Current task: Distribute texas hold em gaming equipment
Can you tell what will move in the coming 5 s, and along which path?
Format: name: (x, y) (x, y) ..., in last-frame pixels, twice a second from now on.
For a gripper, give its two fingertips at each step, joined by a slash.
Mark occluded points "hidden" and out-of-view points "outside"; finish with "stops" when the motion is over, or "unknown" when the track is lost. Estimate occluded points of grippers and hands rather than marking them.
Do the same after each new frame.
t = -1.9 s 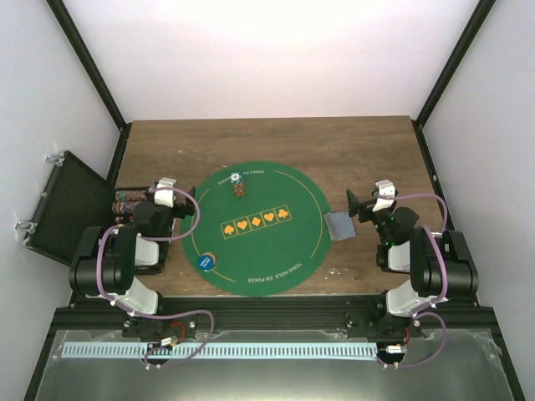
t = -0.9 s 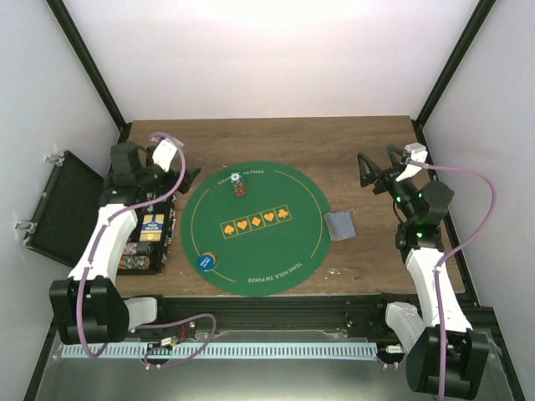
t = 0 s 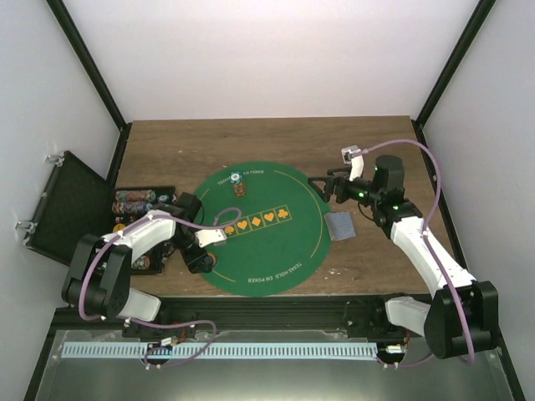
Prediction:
blue small blind button: hidden hidden (204, 257) (195, 248) (193, 247) hidden hidden (193, 247) stops
orange big blind button: (208, 260) hidden (208, 258) hidden hidden hidden hidden (196, 247) stops
clear round dealer button: (208, 261) (208, 261) (208, 261) (208, 261) (208, 261) (208, 261) (209, 261) (216, 241) (221, 212) (222, 203) (254, 196)
left gripper: (205, 255)/(207, 270) (206, 253)/(209, 266) (204, 250)/(208, 262) (195, 241)/(200, 252) (197, 241)/(203, 253) (206, 253)/(208, 279) (207, 254)/(208, 271) (215, 234)/(218, 250) (218, 206)/(224, 222) (219, 198)/(225, 213) (212, 208)/(218, 221)
right gripper: (308, 180)/(329, 170) (303, 182)/(324, 173) (297, 184)/(318, 174) (296, 182)/(317, 172) (297, 181)/(318, 170) (298, 180)/(318, 169) (298, 181)/(318, 170) (294, 179)/(307, 173) (248, 190)/(255, 183) (224, 197)/(229, 193) (253, 193)/(257, 190)

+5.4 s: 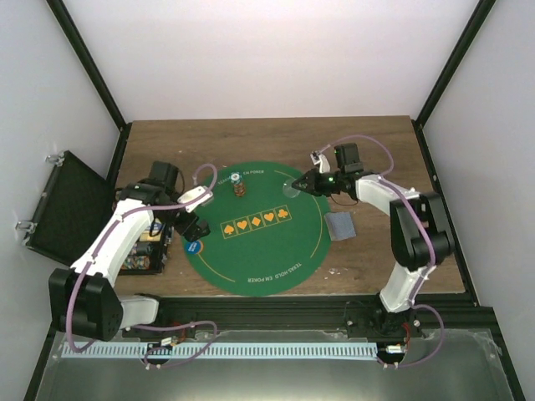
blue small blind button: (193, 247) (193, 247) (193, 247) hidden hidden (193, 244) (228, 253) (235, 250) (234, 251) hidden hidden
left gripper: (203, 221)/(209, 232) (193, 239)/(197, 252) (194, 240)/(198, 254) (194, 241)/(198, 255) (192, 241)/(196, 255) (191, 236)/(196, 248) (211, 202)/(217, 215) (192, 219)/(196, 231) (186, 228)/(189, 239) stops
right gripper: (292, 186)/(294, 184) (287, 184)/(289, 181) (287, 174)/(293, 167) (288, 157)/(293, 150) (290, 164)/(295, 158) (290, 164)/(295, 157) (237, 192)/(241, 184) (229, 229)/(233, 223) (219, 260)/(210, 249) (230, 264)/(219, 253) (236, 266)/(224, 255)

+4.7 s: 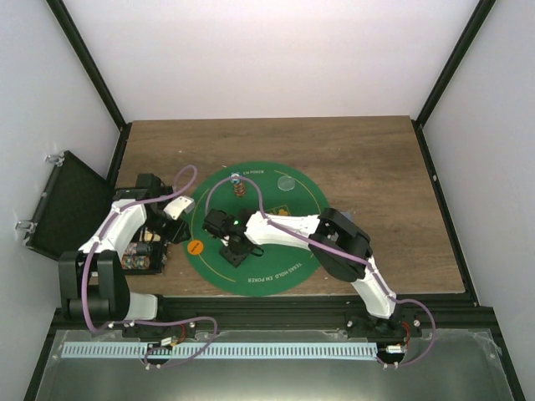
orange big blind button: (196, 247) (196, 247) (196, 247) (196, 247) (197, 248) (210, 255) (221, 261) stops
left gripper: (186, 228)/(189, 239) (187, 230)/(190, 242) (191, 235)/(192, 250) (198, 242)/(197, 259) (197, 243)/(198, 259) (205, 249)/(207, 264) (214, 256)/(214, 277) stops
right gripper: (236, 266)/(223, 254) (260, 262)/(250, 251) (297, 258)/(290, 245) (300, 259)/(293, 244) (296, 255)/(288, 239) (290, 247)/(283, 230) (295, 236)/(289, 217) (326, 215)/(325, 194) (327, 220)/(326, 199) (327, 224)/(325, 204) (327, 229)/(325, 209)

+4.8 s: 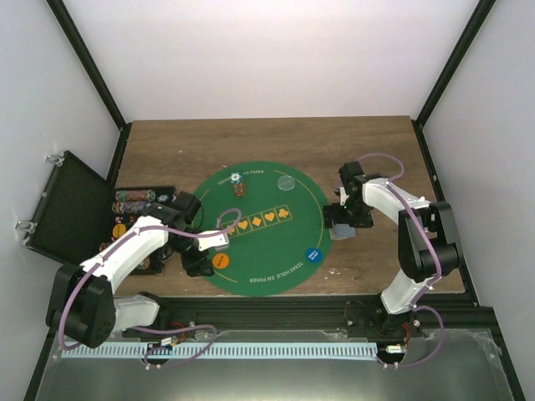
deck of blue-backed cards: (340, 226) (340, 226) (340, 226) (322, 227) (282, 252) (265, 263) stops
left gripper: (212, 255)/(213, 274) (212, 253)/(213, 272) (212, 251)/(213, 270) (206, 242)/(210, 259) (202, 237)/(208, 252) (204, 236)/(210, 250) (223, 244)/(228, 259) (260, 250)/(249, 274) (263, 252)/(253, 275) (261, 255)/(252, 274) (262, 251)/(255, 269)
right gripper: (326, 228)/(324, 208) (328, 230)/(325, 211) (331, 230)/(328, 212) (315, 234)/(308, 217) (279, 264)/(266, 251) (259, 280)/(242, 269) (282, 248)/(269, 236) (287, 240)/(287, 225) (288, 242)/(290, 227) (287, 243)/(291, 227) (289, 237)/(294, 223)

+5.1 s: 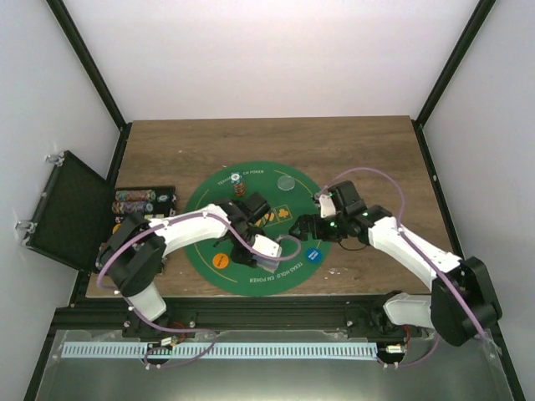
deck of blue-backed cards: (265, 261) (260, 223) (258, 219) (257, 220) (256, 218) (255, 218) (251, 219) (245, 217) (228, 210) (205, 205) (196, 206)
blue-backed playing card: hidden hidden hidden hidden hidden (261, 216) (264, 216) (265, 217) (265, 226) (244, 273) (236, 285)
left gripper: (262, 250)/(256, 267) (255, 214)/(252, 234) (253, 210)/(252, 230) (252, 210)/(252, 233) (252, 210)/(253, 230) (251, 210)/(252, 230) (247, 210)/(248, 231) (241, 208)/(242, 229) (223, 203)/(228, 222) (198, 199)/(207, 216) (190, 200)/(199, 217)
right gripper: (290, 235)/(295, 221) (279, 218)/(281, 208) (268, 223)/(268, 212) (266, 221)/(266, 211) (265, 219)/(265, 213) (267, 218)/(267, 215) (271, 219)/(271, 217) (269, 217)/(269, 214) (269, 225)/(269, 222) (248, 270)/(246, 268) (239, 281)/(237, 279)

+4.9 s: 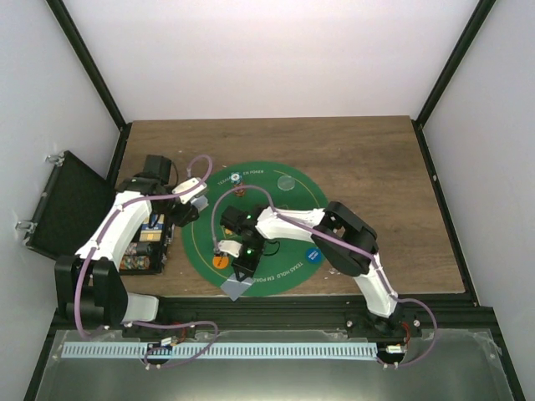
deck of blue-backed cards: (196, 206) (196, 206) (197, 207) (206, 217) (218, 223) stops
left gripper: (190, 200)/(199, 217) (190, 200)/(199, 217) (191, 202)/(200, 219) (199, 211)/(207, 229) (212, 216)/(220, 237) stops
right gripper: (240, 281)/(237, 279) (237, 282)/(234, 280) (251, 269)/(237, 262) (254, 232)/(239, 221) (235, 218)/(232, 209) (226, 215)/(224, 208) (226, 214)/(226, 209) (229, 214)/(228, 211) stops

